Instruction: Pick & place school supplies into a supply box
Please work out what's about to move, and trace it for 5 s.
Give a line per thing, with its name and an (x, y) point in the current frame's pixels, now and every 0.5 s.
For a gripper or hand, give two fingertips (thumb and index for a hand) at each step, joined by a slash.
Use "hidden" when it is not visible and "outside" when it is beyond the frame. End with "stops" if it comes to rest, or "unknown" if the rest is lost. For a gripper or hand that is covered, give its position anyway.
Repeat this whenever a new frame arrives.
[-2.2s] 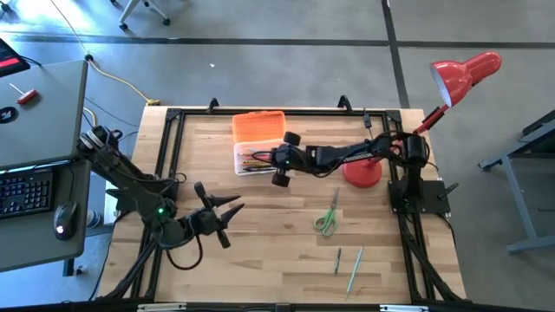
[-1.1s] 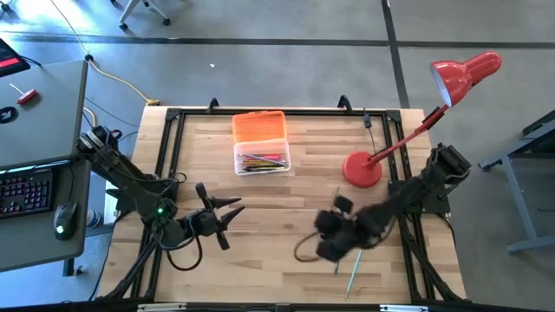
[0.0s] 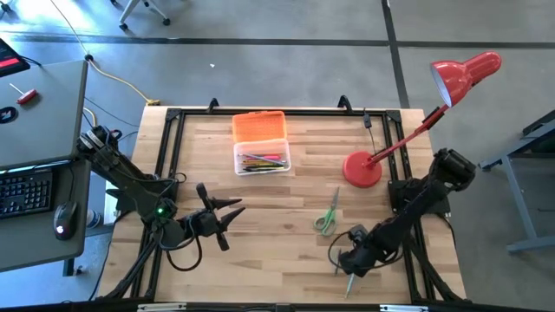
light blue pencil: (354, 272) (363, 270) (364, 268) (359, 247) hidden hidden hidden hidden hidden hidden hidden
robot's right gripper: (360, 262)/(364, 260) (355, 251)/(358, 249) (352, 243)/(352, 243) (345, 220)/(345, 219) (340, 224)/(344, 220) (341, 224)/(344, 220) (336, 220)/(338, 217) (336, 218)/(337, 217) (333, 215)/(333, 215) (275, 179)/(275, 178) (249, 162)/(249, 162)

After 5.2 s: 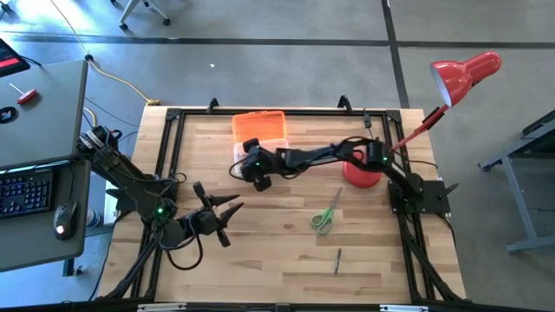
robot's right gripper: (244, 165)/(244, 165) (241, 164)/(240, 162) (245, 168)/(244, 163) (286, 213)/(287, 207) (332, 263)/(336, 258) (340, 258)/(345, 254) (343, 250)/(348, 246) (325, 260)/(329, 256) (331, 255)/(335, 253) (331, 245)/(332, 245) (302, 205)/(302, 204)

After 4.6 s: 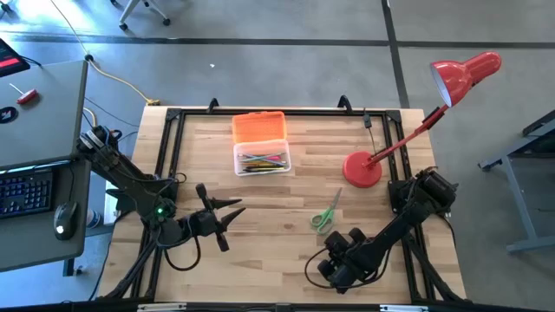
green scissors: (327, 214) (327, 214) (327, 214) (327, 214) (327, 214) (327, 214) (327, 214) (319, 213) (316, 213) (315, 213) (300, 199)
robot's right gripper: (330, 243)/(330, 243) (289, 189)/(289, 189) (264, 145)/(264, 145) (265, 150)/(266, 147) (282, 184)/(283, 178) (315, 235)/(314, 229) (330, 235)/(330, 230) (326, 233)/(325, 229) (322, 235)/(320, 231) (318, 237)/(316, 233) (290, 218)/(290, 217)

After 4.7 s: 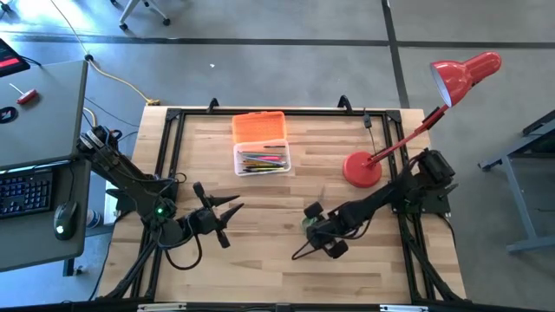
short dark pencil: (274, 146) (274, 146) (274, 146) (275, 146) hidden hidden hidden hidden (284, 184) stops
green scissors: (315, 213) (291, 189) (267, 165) (262, 159) (262, 159) (264, 166) (269, 185) (274, 197) stops
supply box with orange lid: (261, 143) (261, 143) (261, 143) (262, 143) (263, 143) (263, 151) (266, 171) (272, 184) stops
robot's left gripper: (239, 195)/(244, 204) (239, 194)/(243, 203) (236, 191)/(241, 200) (235, 190)/(240, 198) (235, 190)/(240, 199) (235, 190)/(240, 199) (235, 190)/(240, 199) (231, 185)/(237, 193) (238, 185)/(243, 192) (236, 153)/(238, 155) (235, 152)/(235, 152)
robot's right gripper: (314, 234)/(313, 232) (270, 189)/(270, 188) (248, 168)/(248, 167) (250, 168)/(251, 166) (257, 171)/(258, 167) (265, 175)/(265, 175) (275, 196)/(275, 196) (286, 213)/(286, 213) (292, 210)/(292, 210) (298, 232)/(298, 232) (296, 234)/(296, 234)

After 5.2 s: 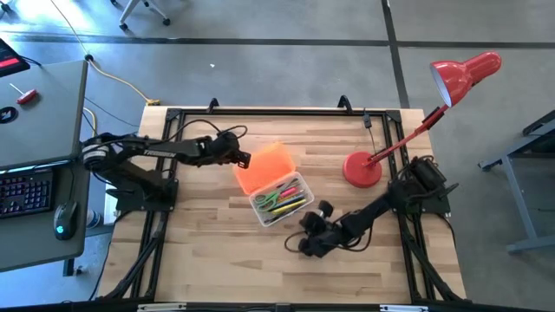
supply box with orange lid: (272, 185) (276, 185) (282, 187) stops
robot's left gripper: (240, 152)/(241, 152) (255, 156)/(255, 156) (272, 160)/(272, 161) (276, 189)/(276, 189) (272, 192)/(272, 192) (270, 194)/(271, 195) (268, 196)/(269, 196) (250, 176)/(251, 178) (200, 193)/(199, 195) (196, 186)/(196, 188) (207, 197)/(207, 198)
robot's right gripper: (299, 225)/(299, 225) (298, 215)/(298, 215) (298, 214)/(298, 214) (297, 208)/(297, 208) (292, 229)/(292, 229) (295, 194)/(295, 194) (292, 196)/(292, 196) (307, 185)/(307, 185) (350, 202)/(350, 202) (360, 192)/(360, 192) (352, 173)/(352, 173)

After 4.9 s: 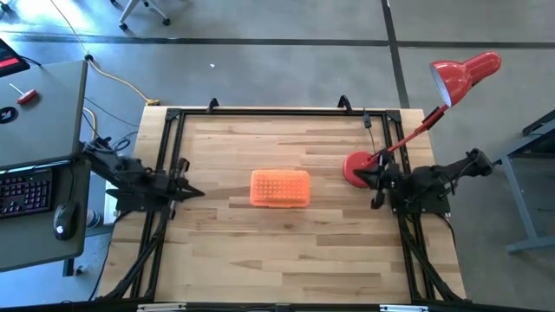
gloved human hand: outside outside outside outside outside outside outside outside (29, 231)/(43, 216) (36, 228)/(49, 213) (43, 225)/(55, 210)
robot's left gripper: (205, 194)/(205, 195) (215, 192)/(215, 195) stops

